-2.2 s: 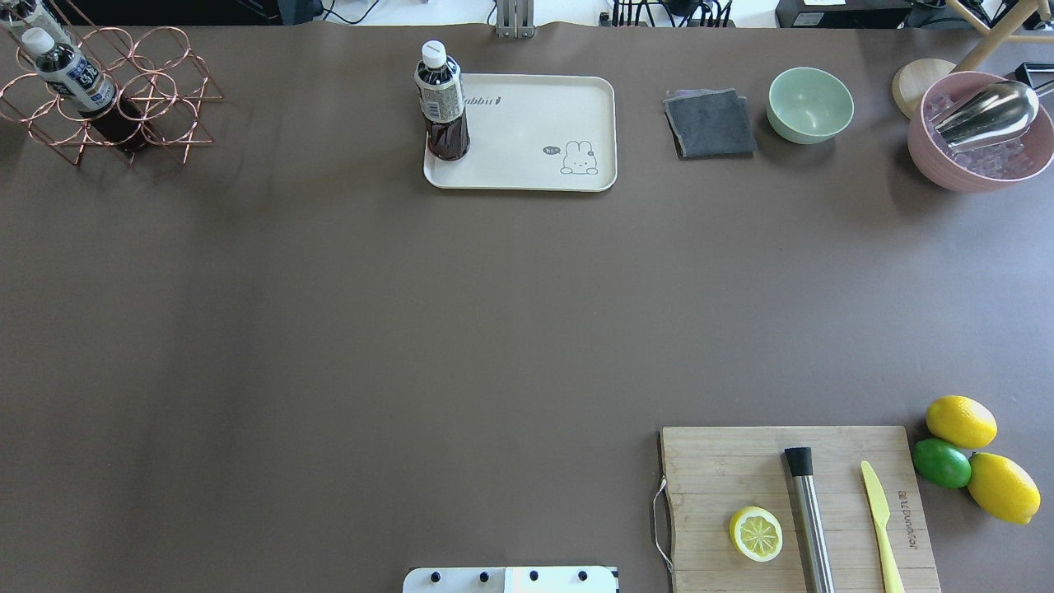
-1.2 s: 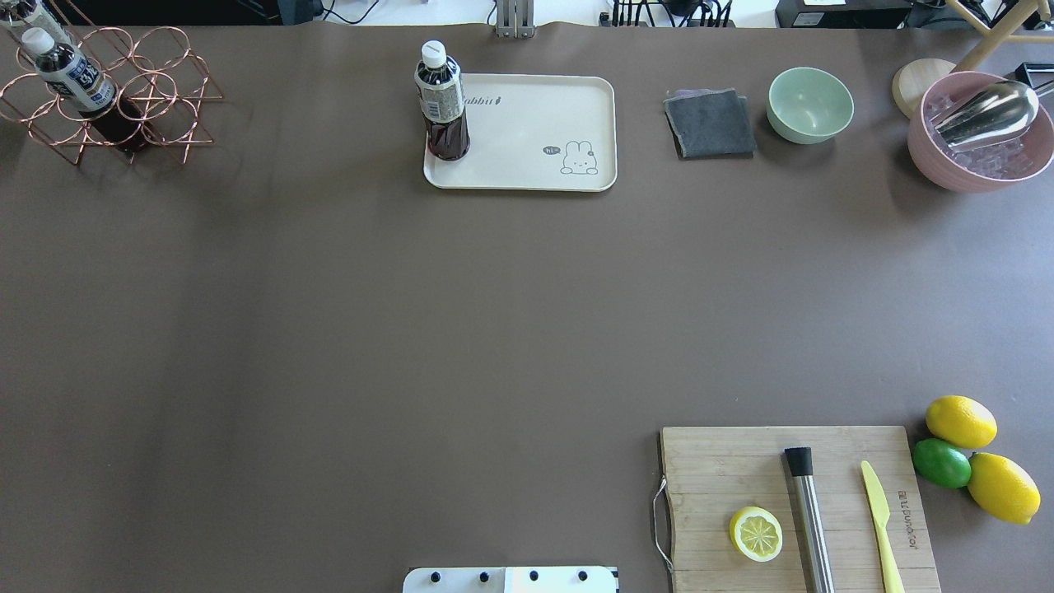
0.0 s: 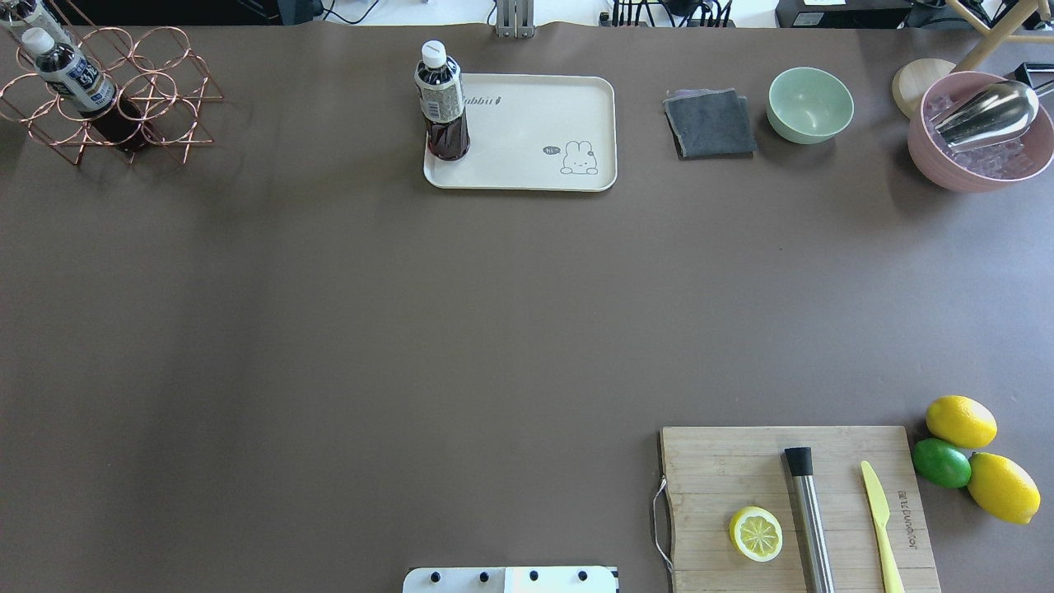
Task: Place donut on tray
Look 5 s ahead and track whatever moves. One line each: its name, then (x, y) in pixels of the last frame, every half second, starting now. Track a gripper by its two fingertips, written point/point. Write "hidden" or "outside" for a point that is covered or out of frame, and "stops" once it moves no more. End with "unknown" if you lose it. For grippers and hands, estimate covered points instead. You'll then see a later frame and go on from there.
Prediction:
white plate: hidden hidden hidden hidden hidden hidden hidden (1, 338) (59, 286) (213, 256) (376, 238)
golden ring donut: hidden hidden hidden hidden hidden hidden hidden hidden (84, 293) (239, 261) (398, 240)
robot's left gripper: outside outside outside outside outside outside outside outside outside (127, 268)/(129, 268) (313, 258)/(315, 257)
robot's right gripper: outside outside outside outside outside outside outside outside outside (986, 216)/(1044, 230) (854, 217)/(912, 244)

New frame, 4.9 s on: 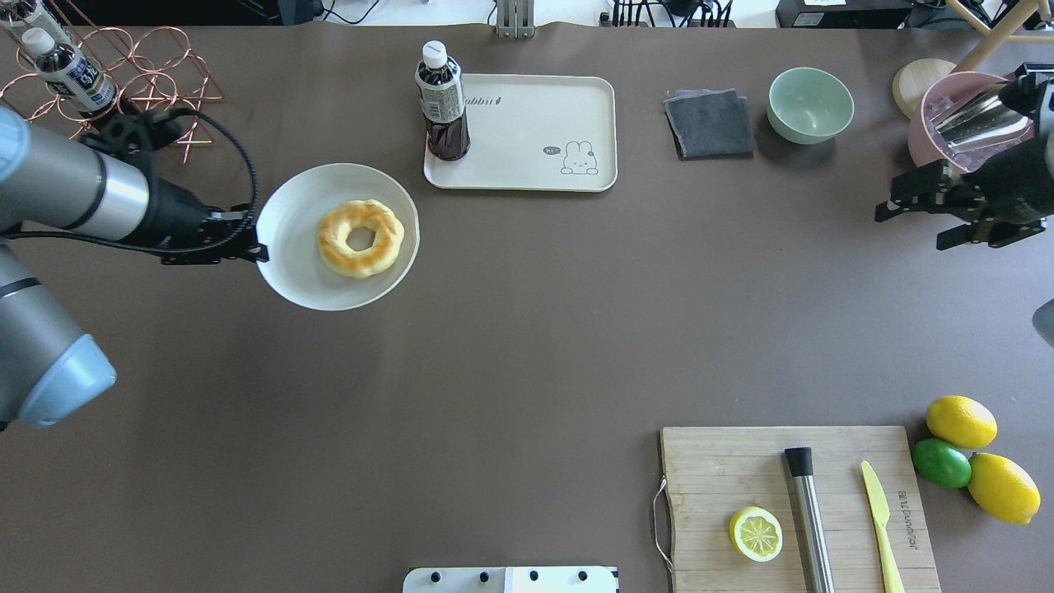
white plate: (338, 236) (477, 250) (553, 280) (581, 293) (581, 293) (581, 293) (580, 291) (577, 287) (583, 276) (588, 211) (576, 140)
golden ring donut: (361, 239) (497, 248) (575, 276) (603, 288) (604, 290) (604, 290) (601, 285) (593, 277) (598, 268) (603, 206) (589, 137)
robot's left gripper: (265, 257)/(267, 256) (407, 280)/(410, 278) (486, 315)/(489, 314) (516, 331)/(518, 330) (517, 331)/(520, 330) (517, 332)/(519, 331) (516, 332)/(519, 331) (506, 337)/(523, 328) (419, 337)/(483, 316) (310, 309)/(379, 299) (270, 293)/(339, 287)
robot's right gripper: (890, 216)/(948, 239) (757, 243)/(815, 278) (662, 282)/(717, 326) (633, 306)/(678, 350) (633, 324)/(671, 362) (624, 333)/(646, 358) (623, 343)/(634, 356) (625, 347)/(627, 349) (628, 345)/(630, 347) (630, 274)/(632, 276) (601, 179)/(602, 180)

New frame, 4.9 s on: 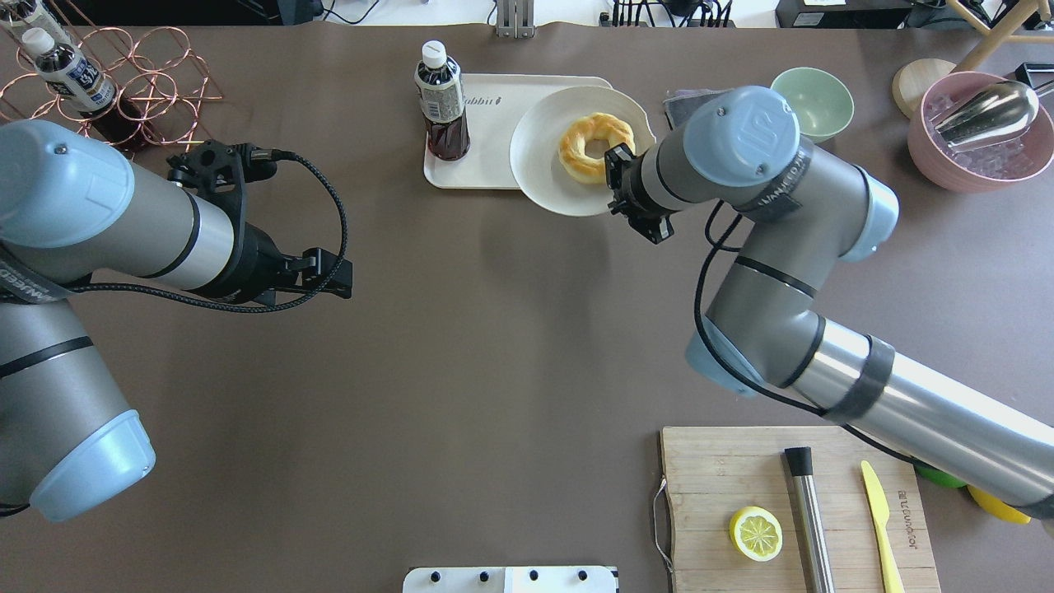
white plate: (583, 152) (556, 106) (540, 112) stops
golden ring donut: (596, 148) (569, 104) (553, 114) stops
robot's left gripper: (274, 295)/(343, 289) (266, 291)/(335, 285) (268, 288)/(337, 282) (270, 287)/(339, 281) (236, 275)/(305, 275) (99, 234)/(163, 246) outside outside outside outside outside
robot's right gripper: (609, 196)/(610, 198) (581, 158)/(582, 160) (565, 155)/(567, 158) (563, 127)/(590, 169) (677, 149)/(721, 187) (897, 187)/(954, 212) outside outside outside stops

